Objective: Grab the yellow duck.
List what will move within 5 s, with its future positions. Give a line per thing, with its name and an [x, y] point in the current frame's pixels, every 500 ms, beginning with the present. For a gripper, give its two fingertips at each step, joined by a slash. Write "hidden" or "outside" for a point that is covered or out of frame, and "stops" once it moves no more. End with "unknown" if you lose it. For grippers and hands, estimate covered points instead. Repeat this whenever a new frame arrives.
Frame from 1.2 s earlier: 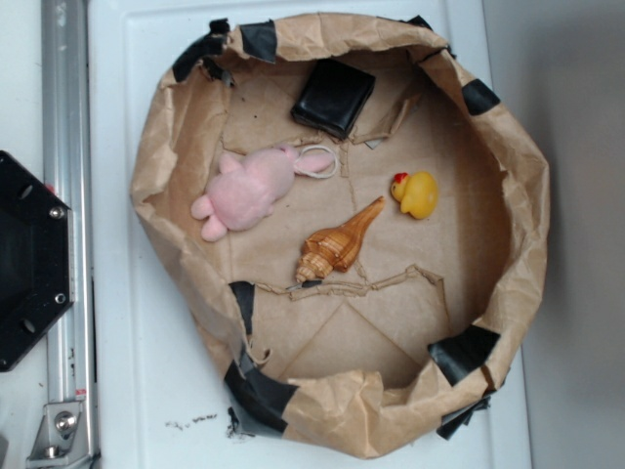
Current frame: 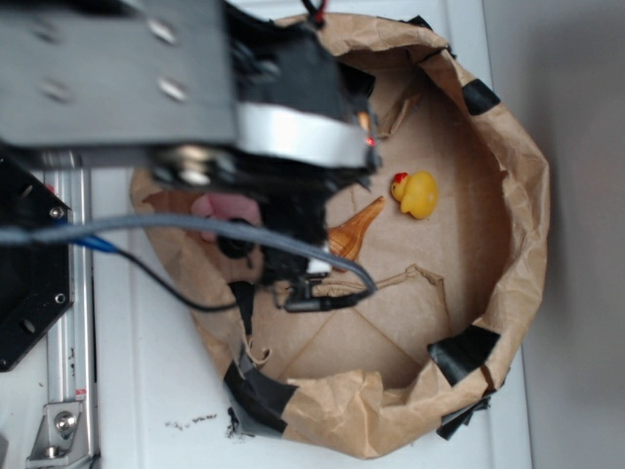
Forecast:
yellow rubber duck: [416, 194] [416, 194] [416, 194] [416, 194] hidden hidden hidden hidden hidden hidden [426, 142]
black robot gripper: [305, 73]/[307, 266] [354, 75]/[369, 229] [398, 73]/[422, 197] [402, 76]/[423, 199] [371, 78]/[430, 191] [376, 79]/[435, 192] [381, 80]/[441, 193] [387, 82]/[446, 194] [395, 84]/[453, 196] [401, 89]/[458, 200] [391, 133]/[439, 244]

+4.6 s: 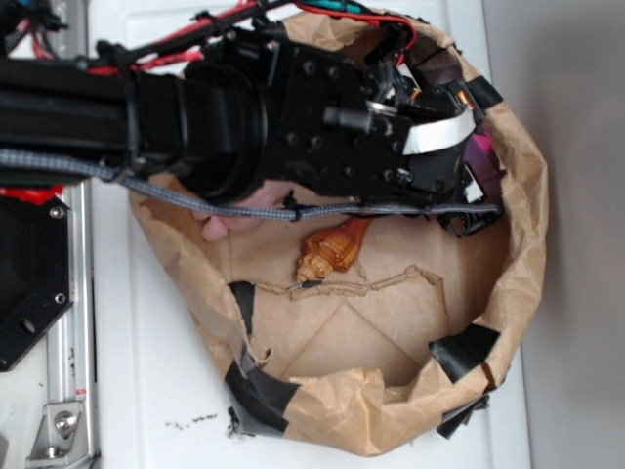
yellow rubber duck: hidden [426, 142] [438, 158] [440, 149] [441, 140] [442, 135] [444, 133] [446, 129] [446, 123] [445, 121] [430, 135]
orange spiral seashell: [337, 244] [339, 241] hidden hidden [330, 224] stops
black robot gripper: [402, 90]/[459, 201] [389, 144]/[435, 255] [383, 158]/[424, 272] [382, 136]/[425, 254] [381, 114]/[425, 236] [388, 98]/[429, 216] [399, 86]/[434, 196] [411, 81]/[437, 171] [419, 94]/[436, 149] [421, 98]/[435, 143] [406, 110]/[419, 156]

